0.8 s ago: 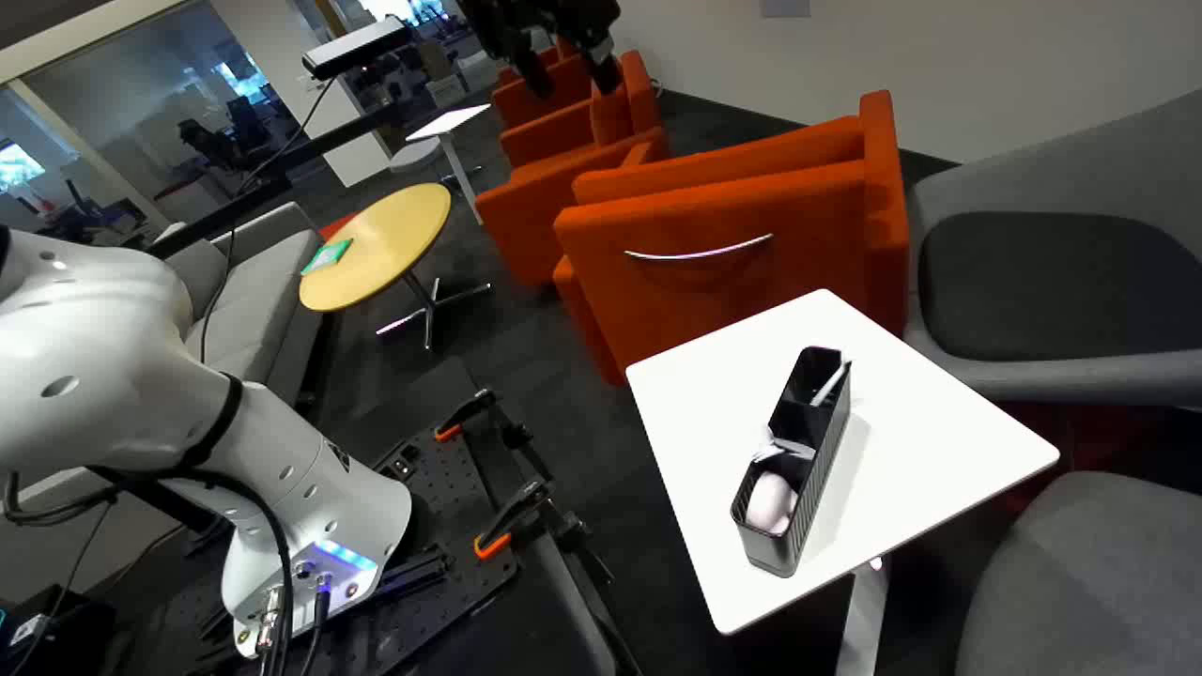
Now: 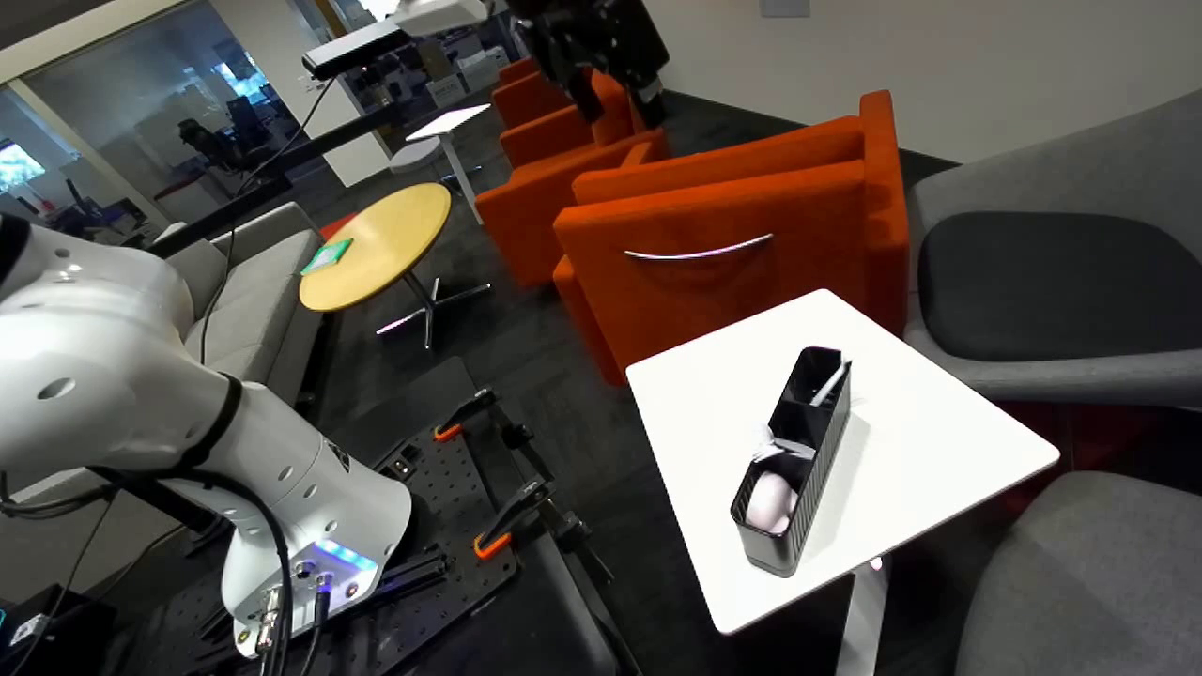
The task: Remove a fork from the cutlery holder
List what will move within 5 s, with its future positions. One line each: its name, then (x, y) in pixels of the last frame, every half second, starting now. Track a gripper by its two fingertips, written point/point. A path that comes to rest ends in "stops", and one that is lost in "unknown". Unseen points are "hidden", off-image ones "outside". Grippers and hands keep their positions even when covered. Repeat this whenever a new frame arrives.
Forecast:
gripper: (661, 120)/(602, 117) (774, 209)/(719, 185) (821, 263)/(769, 230) (817, 276)/(765, 245) (804, 321)/(755, 285) (813, 355)/(782, 327) (829, 368)/(798, 341) (834, 372)/(815, 355) (836, 382)/(819, 366) (844, 385)/(829, 372) (843, 376)/(837, 372)

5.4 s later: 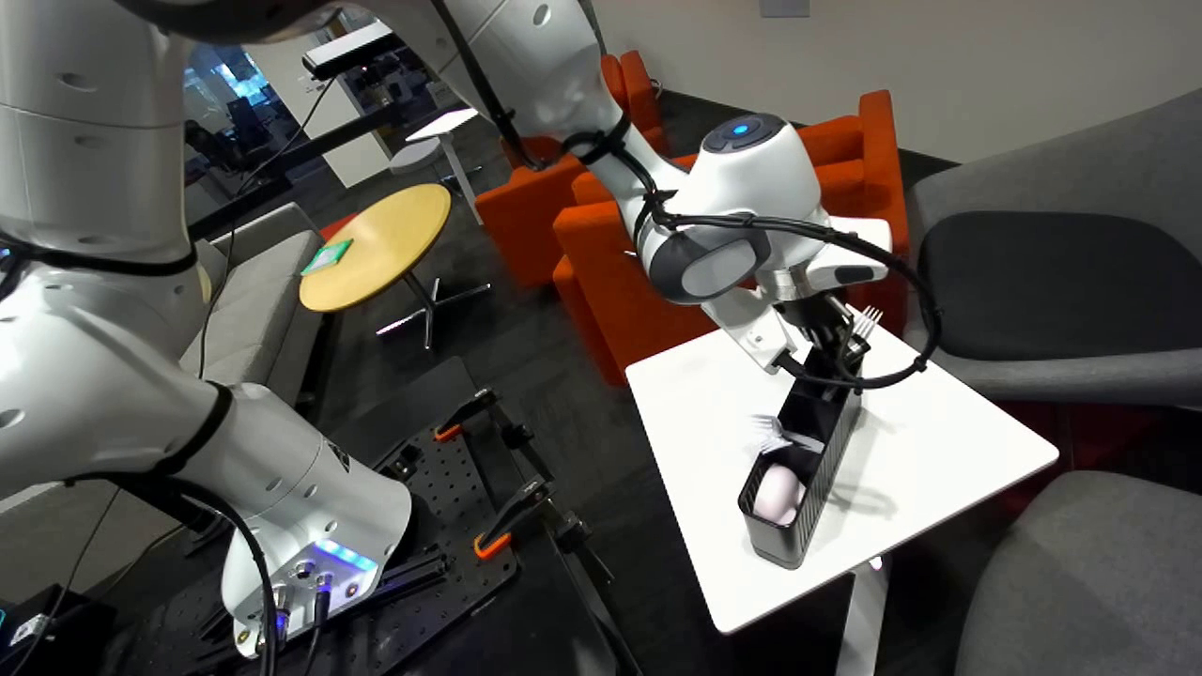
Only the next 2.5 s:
white plastic fork: (843, 361) (831, 311) (794, 269) (716, 281) (693, 342) (704, 387)
gripper: (844, 370)/(839, 366) (836, 335)/(831, 332) (797, 268)/(791, 266) (708, 286)/(702, 284) (690, 341)/(685, 340) (706, 384)/(700, 383)

